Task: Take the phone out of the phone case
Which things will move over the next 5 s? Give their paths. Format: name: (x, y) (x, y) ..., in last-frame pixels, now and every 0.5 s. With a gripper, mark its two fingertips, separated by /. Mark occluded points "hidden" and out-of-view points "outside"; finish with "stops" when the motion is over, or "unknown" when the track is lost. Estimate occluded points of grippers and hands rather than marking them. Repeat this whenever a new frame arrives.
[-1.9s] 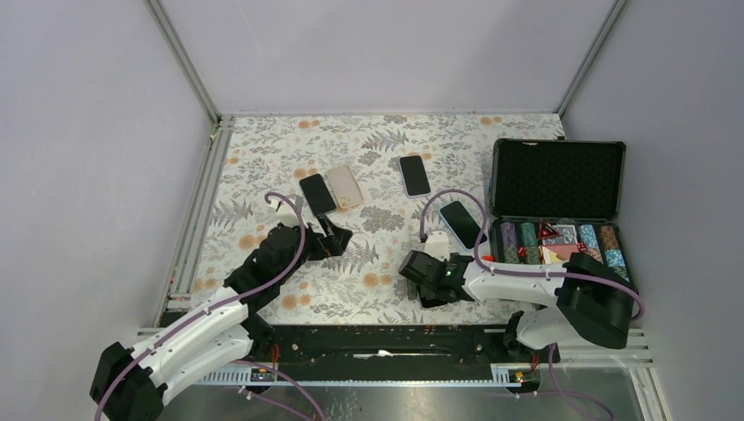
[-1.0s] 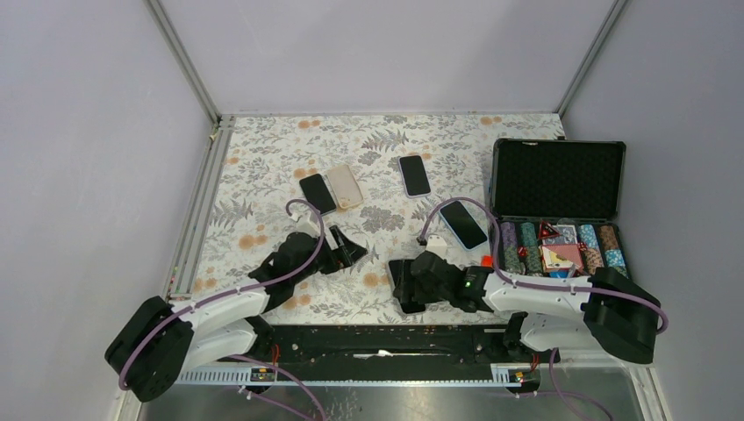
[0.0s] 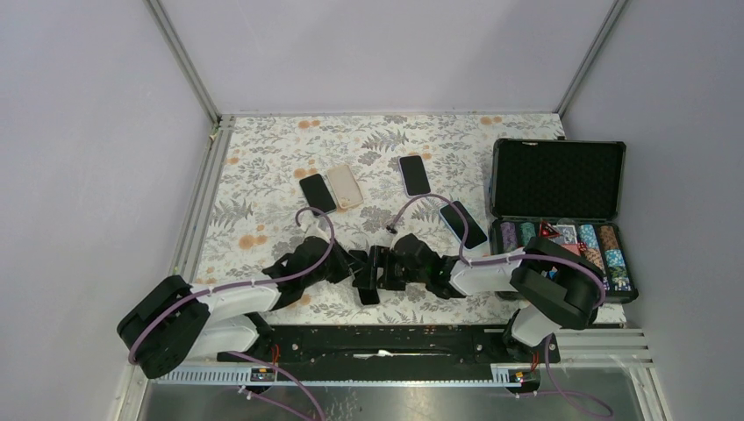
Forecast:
black smartphone: (364, 277) (358, 265) (361, 220) (370, 215) (367, 218) (363, 222) (360, 224) (360, 223) (367, 219) stops
clear phone case: (364, 277) (358, 265) (361, 220) (370, 215) (367, 218) (363, 222) (360, 224) (360, 223) (367, 219) stops
robot's left gripper: (362, 265)/(363, 265) (357, 252)/(359, 251) (365, 205)/(367, 205) (376, 197)/(377, 198) (373, 199)/(373, 199) (369, 205)/(369, 206) (367, 206)/(366, 207) (367, 207)/(366, 207) (376, 205)/(375, 205) stops
robot's right gripper: (355, 283)/(374, 284) (363, 286)/(385, 278) (386, 285)/(400, 265) (386, 280)/(396, 258) (381, 273)/(383, 256) (379, 267)/(380, 255) (376, 262)/(376, 262) (376, 259)/(376, 259) (384, 235)/(384, 235) (391, 261)/(406, 236) (381, 275)/(384, 256)

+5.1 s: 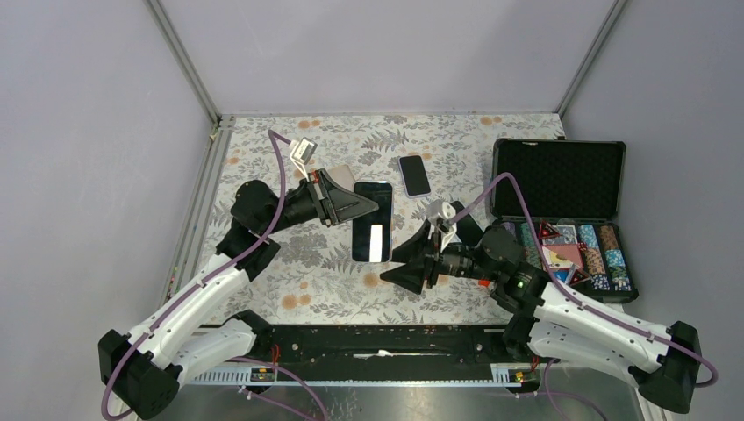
black smartphone: (372, 222) (370, 224) (364, 229) (367, 234) (367, 234) (369, 229) (365, 217) (359, 203) (353, 191) stops
clear phone case: (372, 222) (370, 224) (364, 229) (367, 234) (367, 234) (369, 229) (365, 217) (359, 203) (353, 191) stops
robot's left gripper: (378, 203)/(378, 203) (375, 204)/(376, 204) (370, 209)/(369, 210) (377, 217)/(376, 218) (376, 217)/(376, 218) (378, 212)/(378, 212) (366, 189)/(366, 188) (355, 174)/(355, 174) stops
robot's right gripper: (380, 274)/(383, 257) (378, 265)/(379, 255) (375, 266)/(375, 266) (378, 274)/(378, 274) (375, 272)/(375, 272) (381, 254)/(381, 254) (383, 269)/(391, 241) (363, 251)/(366, 232) (358, 245)/(359, 229) (353, 234)/(354, 229) (354, 233)/(356, 229)

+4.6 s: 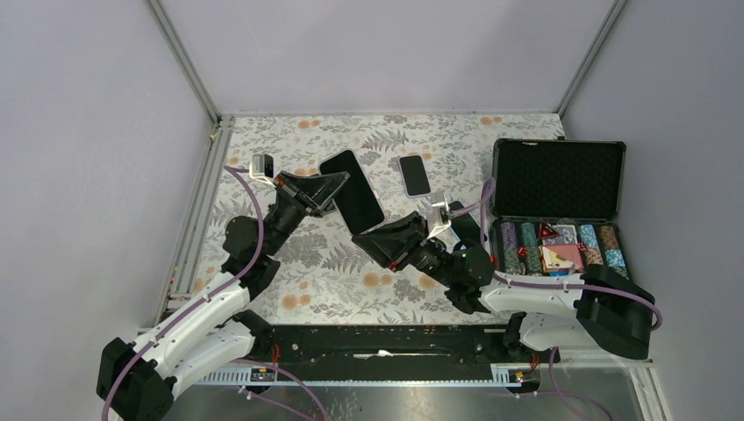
black smartphone: (352, 192) (352, 192) (351, 192) (351, 192) (355, 193) (359, 195) (363, 196) (364, 196) (369, 195) (376, 196) (377, 196)
clear phone case: (352, 192) (352, 192) (351, 192) (351, 192) (355, 193) (359, 195) (363, 196) (364, 196) (369, 195) (376, 196) (377, 196)
robot's left gripper: (350, 173)/(349, 173) (351, 176)/(351, 175) (350, 175)/(349, 174) (348, 175)/(348, 174) (347, 177)/(346, 176) (355, 175)/(354, 175) (361, 175)/(360, 175) (363, 175)/(362, 175) (369, 177)/(368, 176) (378, 180)/(377, 179) (376, 179)/(376, 179)
robot's right gripper: (353, 234)/(354, 229) (354, 234)/(355, 229) (353, 232)/(355, 228) (352, 231)/(354, 227) (362, 244)/(365, 241) (356, 257)/(364, 235) (363, 246)/(370, 224) (365, 241)/(371, 221) (369, 236)/(371, 230) stops

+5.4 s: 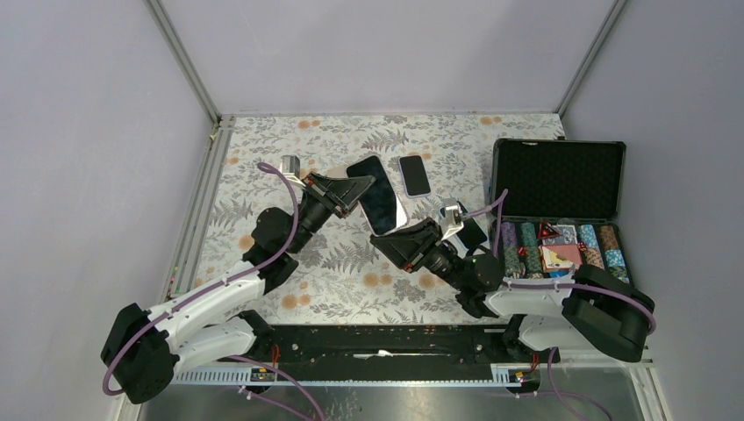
robot's right gripper: (370, 236)/(371, 234) (372, 242)/(373, 241) (378, 255)/(380, 230) (377, 240)/(377, 233) (377, 252)/(377, 230) (378, 241)/(378, 225) (376, 232)/(377, 229) (375, 231)/(376, 228) (372, 229)/(373, 226) (376, 232)/(378, 230) (387, 236)/(398, 223)

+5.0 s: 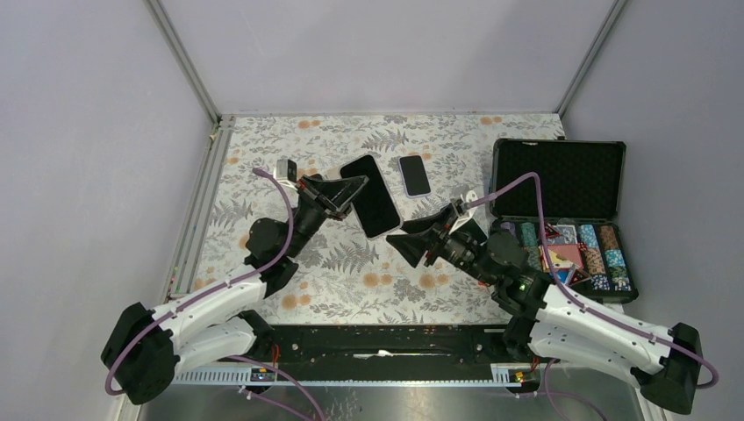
black smartphone: (371, 197) (363, 193) (356, 193) (353, 196) (355, 205) (357, 202) (364, 194) (366, 194) (372, 198) (379, 204) (385, 208)
clear phone case: (371, 197) (363, 193) (356, 193) (353, 196) (356, 205) (359, 202) (365, 194) (367, 194) (374, 198) (382, 204) (388, 208)
robot's left gripper: (368, 176)/(367, 175) (358, 171)/(356, 170) (357, 174)/(356, 174) (350, 175)/(348, 175) (358, 185)/(356, 185) (361, 179)/(359, 179) (368, 173)/(367, 172) (365, 176)/(357, 172) (330, 187)/(342, 185) (366, 215)/(387, 233) (377, 226)/(388, 238)
robot's right gripper: (386, 236)/(397, 224) (383, 249)/(395, 226) (384, 229)/(390, 212) (382, 221)/(382, 221) (385, 237)/(385, 237) (384, 232)/(385, 225) (376, 219)/(377, 216) (375, 216)/(376, 216) (385, 216)/(386, 216) (389, 226)/(390, 226) (390, 228)/(392, 229)

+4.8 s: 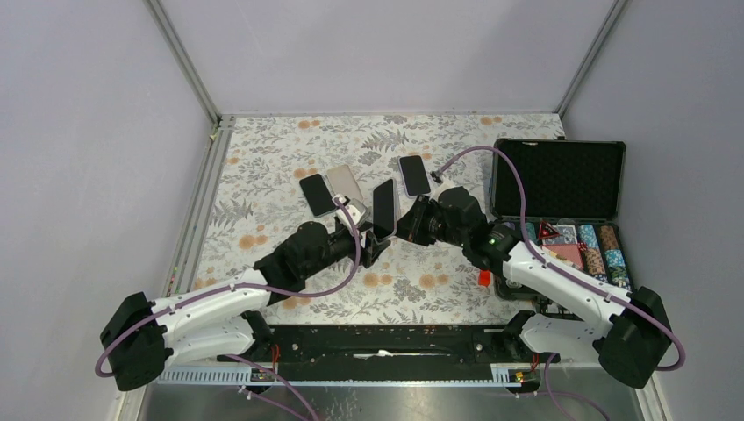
black smartphone: (384, 208) (387, 207) (388, 206) (391, 204) (395, 201) (396, 201) (384, 197) (348, 189) (326, 202) (317, 216) hidden
clear phone case: (387, 208) (390, 207) (391, 206) (395, 204) (398, 203) (404, 208) (411, 216) (396, 234) (375, 241) (360, 242) (360, 242)
robot's left gripper: (374, 225)/(390, 241) (379, 225)/(389, 236) (379, 216)/(392, 234) (386, 223)/(391, 230) (383, 213)/(393, 225) (384, 214)/(387, 218) (375, 209)/(376, 211) (336, 202)/(337, 202) (311, 220)/(313, 221) (308, 233)/(310, 234) (315, 243)/(316, 244)
robot's right gripper: (389, 229)/(391, 229) (391, 226)/(393, 227) (392, 228)/(393, 228) (394, 227)/(396, 227) (395, 223)/(397, 223) (400, 226)/(402, 226) (412, 235)/(414, 236) (408, 251)/(410, 251) (365, 251)/(367, 251) (368, 247)/(388, 253) (389, 240)/(410, 247)

